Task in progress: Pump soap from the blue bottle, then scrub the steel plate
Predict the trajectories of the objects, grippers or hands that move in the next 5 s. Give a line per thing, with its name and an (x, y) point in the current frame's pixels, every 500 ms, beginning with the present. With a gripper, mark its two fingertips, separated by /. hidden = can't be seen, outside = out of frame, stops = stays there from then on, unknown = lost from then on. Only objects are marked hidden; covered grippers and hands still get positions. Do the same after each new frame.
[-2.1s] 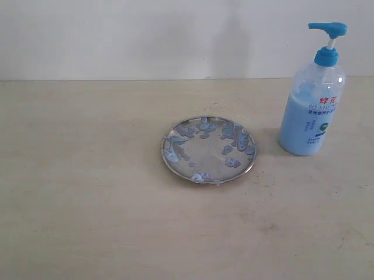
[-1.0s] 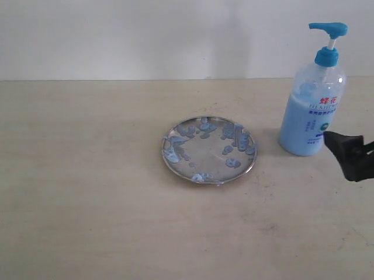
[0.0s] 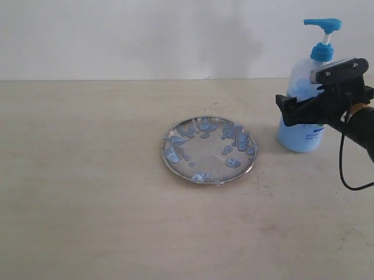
blue soap pump bottle: (310, 96) (304, 92) (288, 93) (284, 94) (280, 95) (279, 95) (279, 94) stops
robot's left gripper: outside outside outside outside outside outside outside (281, 13)/(283, 14) (281, 28)/(282, 29) (275, 83)/(277, 84) (299, 59)/(300, 60)
robot's right gripper: (277, 96)/(324, 81) (279, 97)/(315, 85) (262, 106)/(292, 87) (257, 110)/(285, 86) (257, 110)/(284, 85) stops

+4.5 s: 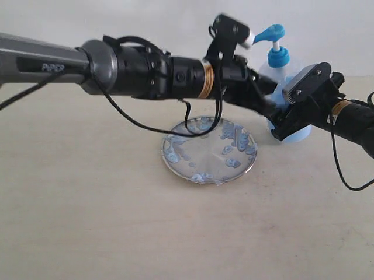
blue soap pump bottle: (283, 93) (281, 93) (280, 94) (281, 93) (283, 93) (282, 93) (288, 93) (293, 93) stops
robot's left gripper: (275, 83)/(277, 84) (299, 59)/(300, 60) (282, 18)/(283, 20) (283, 29)/(285, 30) (287, 38)/(289, 39) (285, 51)/(287, 53) outside outside outside stops
robot's right gripper: (259, 109)/(286, 82) (258, 109)/(285, 83) (258, 109)/(284, 83) (258, 109)/(285, 82) (259, 108)/(286, 82) (259, 108)/(286, 82) (261, 104)/(292, 86) (263, 101)/(305, 84) (308, 34)/(367, 21) outside (371, 157)/(373, 156)

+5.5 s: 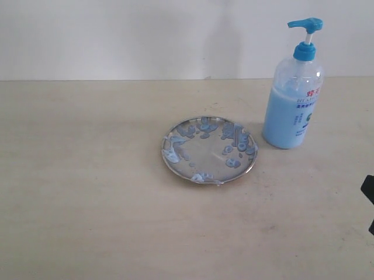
robot's right gripper: (369, 180)/(371, 180) outside outside outside outside outside stops

